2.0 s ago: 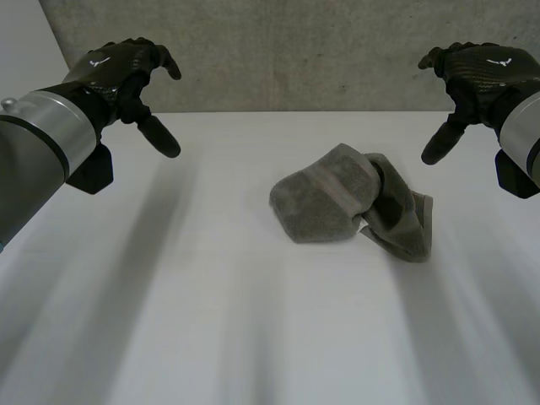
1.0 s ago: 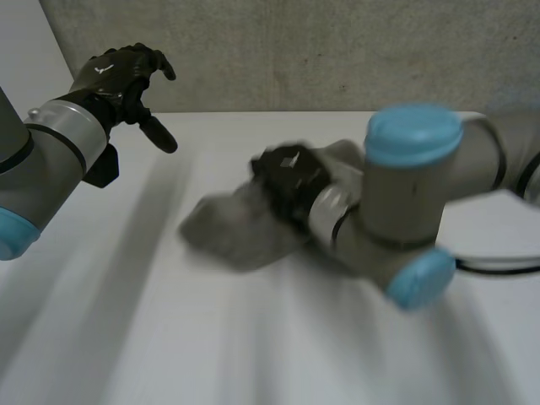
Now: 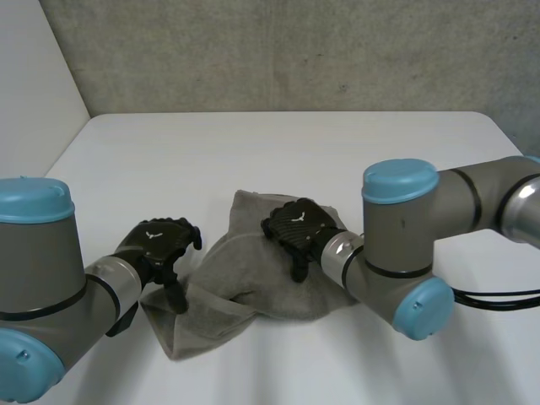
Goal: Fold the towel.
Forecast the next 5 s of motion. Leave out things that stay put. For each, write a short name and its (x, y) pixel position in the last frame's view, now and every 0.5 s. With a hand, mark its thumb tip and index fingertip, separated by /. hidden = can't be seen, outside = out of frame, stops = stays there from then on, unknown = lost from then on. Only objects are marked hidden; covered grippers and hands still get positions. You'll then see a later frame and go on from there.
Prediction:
gray towel: (266, 268) (278, 253) (288, 251) (297, 249) (277, 186) (266, 144) (287, 187) (291, 203) (291, 213) (294, 225) (295, 228)
left robot hand: (181, 309)/(198, 247) (207, 310)/(224, 243) (204, 295)/(218, 251) (201, 281)/(212, 259) (189, 217)/(201, 196) (179, 175)/(193, 156) (180, 221)/(191, 205) (164, 214)/(170, 199) (143, 195)/(144, 179) (142, 199)/(145, 182) (143, 201)/(147, 184)
right robot hand: (298, 278)/(267, 235) (344, 201)/(324, 179) (375, 208)/(354, 186) (406, 215)/(383, 192) (401, 199)/(376, 173) (400, 192)/(374, 164) (415, 223)/(394, 196) (424, 233)/(398, 194) (430, 238)/(397, 184) (407, 271)/(373, 218) (395, 324)/(362, 269)

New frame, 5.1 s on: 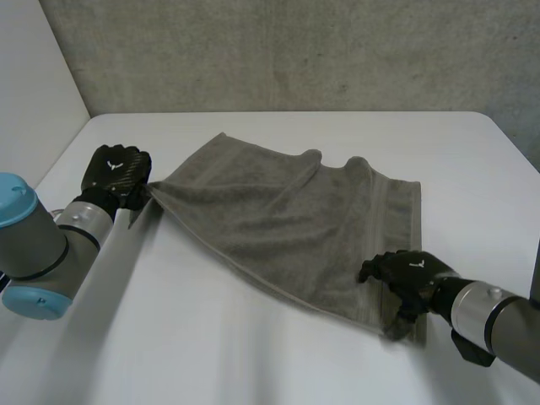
gray towel: (295, 228) (295, 226) (286, 171) (277, 132) (271, 133) (269, 140) (277, 164) (276, 169) (272, 170) (270, 188) (269, 210)
left robot hand: (143, 201)/(147, 184) (143, 203)/(148, 186) (105, 105)/(115, 87) (93, 35)/(105, 16) (129, 70)/(137, 51) (149, 138)/(158, 121) (154, 197)/(163, 180) (125, 172)/(135, 155) (76, 114)/(89, 95) (87, 129)/(98, 97) (114, 162)/(121, 115)
right robot hand: (394, 336)/(361, 279) (399, 325)/(374, 296) (468, 155)/(448, 134) (485, 24)/(468, 7) (416, 62)/(399, 45) (400, 144)/(384, 122) (431, 174)/(417, 153) (456, 165)/(441, 140) (488, 140)/(469, 109) (467, 148)/(449, 106) (432, 164)/(416, 109)

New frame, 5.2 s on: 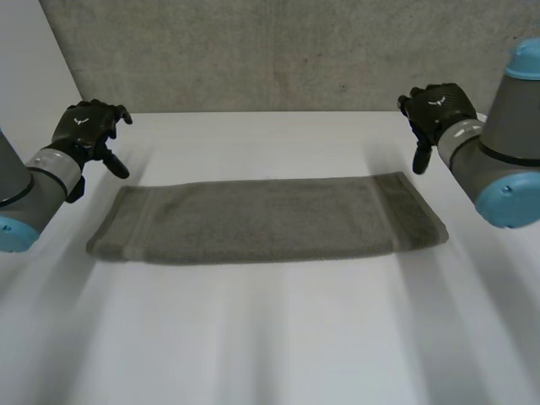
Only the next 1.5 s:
gray towel: (268, 219) (268, 219) (322, 222) (328, 229)
left robot hand: (125, 175)/(130, 122) (132, 201)/(137, 147) (135, 212)/(140, 157) (135, 211)/(140, 156)
right robot hand: (418, 170)/(402, 111) (425, 223)/(407, 185) (493, 212)/(480, 187) (362, 227)/(346, 202)

